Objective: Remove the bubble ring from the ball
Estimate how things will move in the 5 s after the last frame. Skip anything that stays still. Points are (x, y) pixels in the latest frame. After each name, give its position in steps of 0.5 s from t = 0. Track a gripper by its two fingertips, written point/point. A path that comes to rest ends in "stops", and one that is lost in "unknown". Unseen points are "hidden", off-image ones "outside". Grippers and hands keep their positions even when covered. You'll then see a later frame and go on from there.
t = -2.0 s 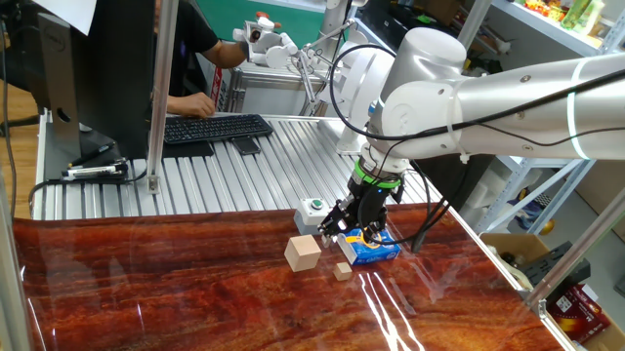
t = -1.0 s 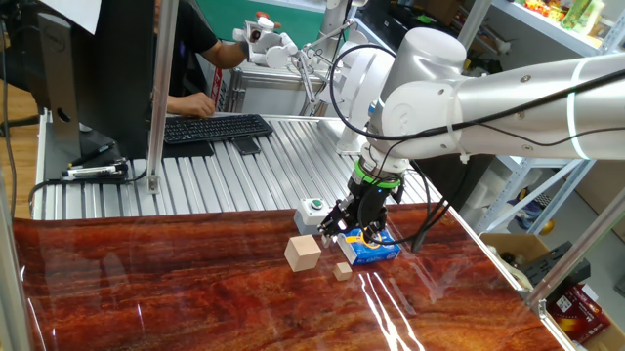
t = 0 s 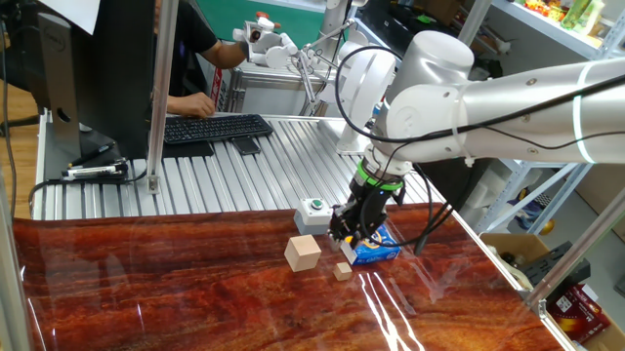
gripper: (331, 250)/(352, 248) (340, 250)/(343, 250) (342, 250)/(342, 250) (345, 251)/(345, 251) (347, 248)/(347, 248) (343, 244)/(343, 244) (340, 243)/(340, 243) (344, 237)/(344, 237) (344, 232)/(344, 232) (347, 228)/(347, 228) (350, 237)/(350, 237)

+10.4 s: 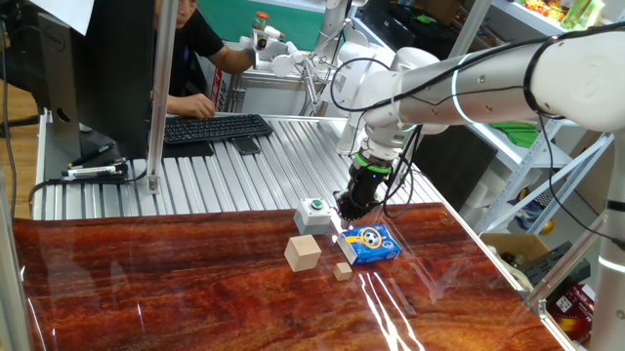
gripper: (344, 230)/(344, 230) (348, 231)/(348, 231) (348, 231)/(348, 231) (348, 231)/(348, 231) (345, 229)/(351, 233) (345, 228)/(351, 233) (346, 228)/(351, 233) (347, 228)/(351, 233) (346, 229)/(350, 235) (345, 231)/(349, 237) (344, 230)/(352, 241)

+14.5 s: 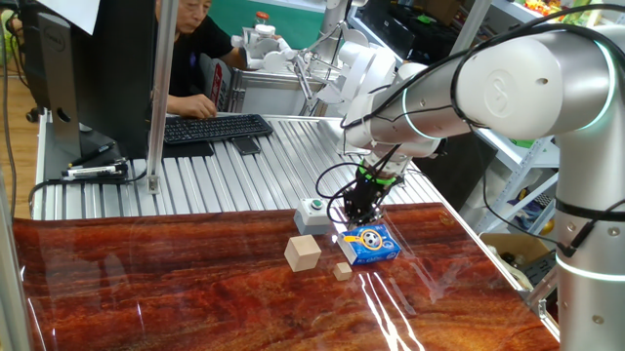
gripper: (351, 231)/(351, 231) (356, 237)/(356, 237) (356, 236)/(360, 241) stops

